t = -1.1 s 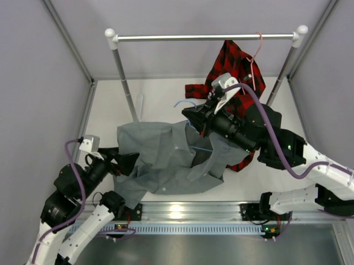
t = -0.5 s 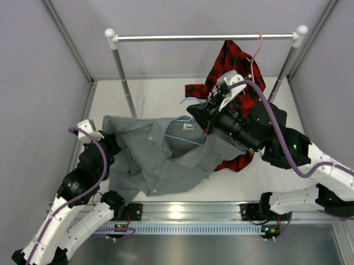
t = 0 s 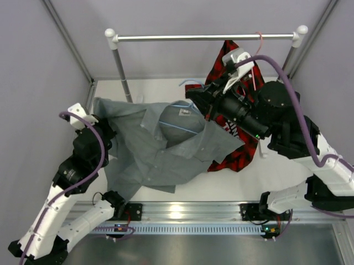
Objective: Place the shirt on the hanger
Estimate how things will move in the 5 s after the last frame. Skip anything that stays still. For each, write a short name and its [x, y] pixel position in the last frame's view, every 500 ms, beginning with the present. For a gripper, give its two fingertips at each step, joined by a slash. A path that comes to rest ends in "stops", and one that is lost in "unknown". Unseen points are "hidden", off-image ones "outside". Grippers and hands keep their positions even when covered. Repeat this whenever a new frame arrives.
grey button-up shirt: [161, 142] [163, 141] [182, 158] [184, 159] [184, 160] [184, 162] [183, 162] [182, 162] [185, 160] [188, 146] [176, 134]
light blue hanger: [189, 114] [182, 109] [197, 133] [201, 137] [202, 141] [202, 146] [202, 149] [202, 150] [207, 135] [212, 108] [189, 82]
robot's left gripper: [105, 119]/[105, 119] [81, 110]/[105, 103] [135, 101]/[155, 115] [163, 115]/[168, 144] [181, 132]/[179, 144] [180, 140]/[180, 141] [179, 142]/[179, 142] [179, 146]/[179, 146] [173, 123]/[176, 141] [105, 114]/[124, 122] [86, 131]/[106, 124]
robot's right gripper: [187, 91]/[187, 91] [182, 86]/[182, 86] [195, 113]/[195, 113] [199, 114]/[200, 113] [200, 124]/[200, 124] [200, 130]/[201, 129] [225, 159]/[232, 141] [217, 170]/[219, 161] [220, 156]/[221, 155] [223, 131]/[224, 130] [195, 102]/[195, 102]

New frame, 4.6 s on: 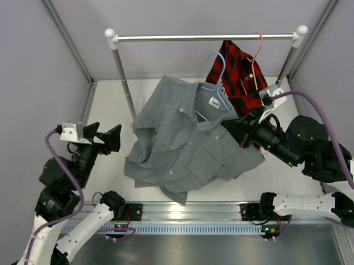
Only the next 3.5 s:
grey button-up shirt: [188, 139] [172, 133] [173, 121] [176, 131] stops
light blue hanger: [213, 98] [180, 76] [179, 58] [177, 67] stops
robot's left gripper: [99, 122]/[120, 124] [83, 131]/[104, 124] [75, 135]/[97, 124] [77, 134]/[100, 124] [92, 132]/[114, 126] [94, 142]/[116, 137] [100, 142]/[122, 140] [102, 142]/[124, 140]
robot's right gripper: [222, 121]/[222, 121] [184, 96]/[184, 95] [178, 75]/[178, 75] [170, 91]/[176, 92] [207, 100]/[231, 99] [265, 124]/[291, 126] [267, 133]/[294, 134] [268, 133]/[294, 135]

